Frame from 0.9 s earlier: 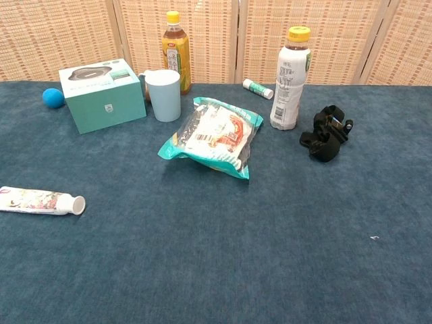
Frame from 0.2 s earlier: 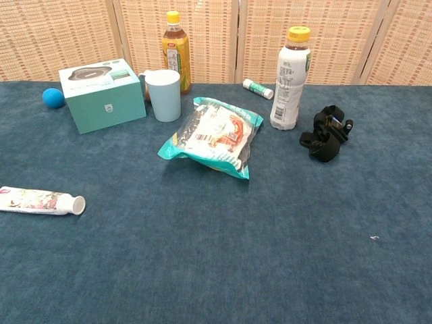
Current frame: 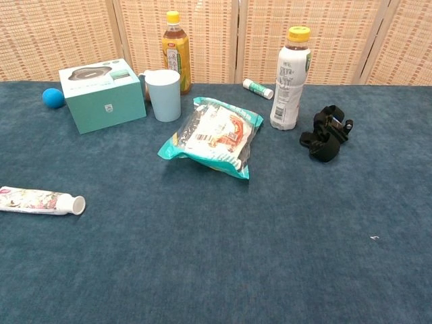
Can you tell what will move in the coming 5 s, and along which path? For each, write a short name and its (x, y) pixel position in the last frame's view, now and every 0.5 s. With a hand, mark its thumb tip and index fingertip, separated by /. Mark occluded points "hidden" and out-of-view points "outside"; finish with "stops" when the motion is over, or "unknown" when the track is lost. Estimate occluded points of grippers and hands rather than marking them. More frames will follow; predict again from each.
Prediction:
floral toothpaste tube: (36, 201) (36, 201) (36, 201) (36, 201) (36, 201) (36, 201) (37, 197) (36, 174) (51, 145) (87, 124) (111, 111)
left robot hand: outside (1, 187)/(41, 148) (19, 209)/(53, 174) (30, 212)/(55, 185) (35, 212)/(54, 190) (36, 212)/(53, 191) (40, 206)/(53, 186) (44, 180)/(52, 160) (60, 152)/(68, 129) (96, 132)/(107, 107) (119, 117)/(129, 92)
right robot hand: outside outside outside outside outside outside outside outside outside (413, 19)/(365, 0) (308, 48)/(251, 34)

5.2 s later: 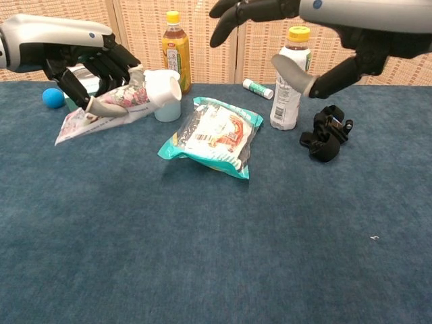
floral toothpaste tube: (119, 106) (123, 105) (124, 105) (123, 105) (114, 102) (105, 95) (102, 90) (98, 94) (89, 102) (79, 139) (86, 171)
left robot hand: (127, 112)/(137, 87) (132, 111)/(140, 86) (133, 111)/(142, 86) (135, 111)/(144, 86) (131, 107)/(139, 83) (126, 102)/(133, 79) (123, 99)/(130, 76) (119, 102)/(126, 80) (111, 110)/(119, 88) (98, 146)/(106, 126) (93, 173)/(103, 157)
right robot hand: (273, 58)/(213, 45) (236, 84)/(182, 73) (220, 91)/(172, 81) (212, 97)/(168, 89) (217, 97)/(175, 89) (222, 101)/(182, 94) (228, 105)/(190, 98) (235, 100)/(197, 93) (247, 87)/(206, 79) (305, 67)/(256, 58) (368, 58)/(313, 48)

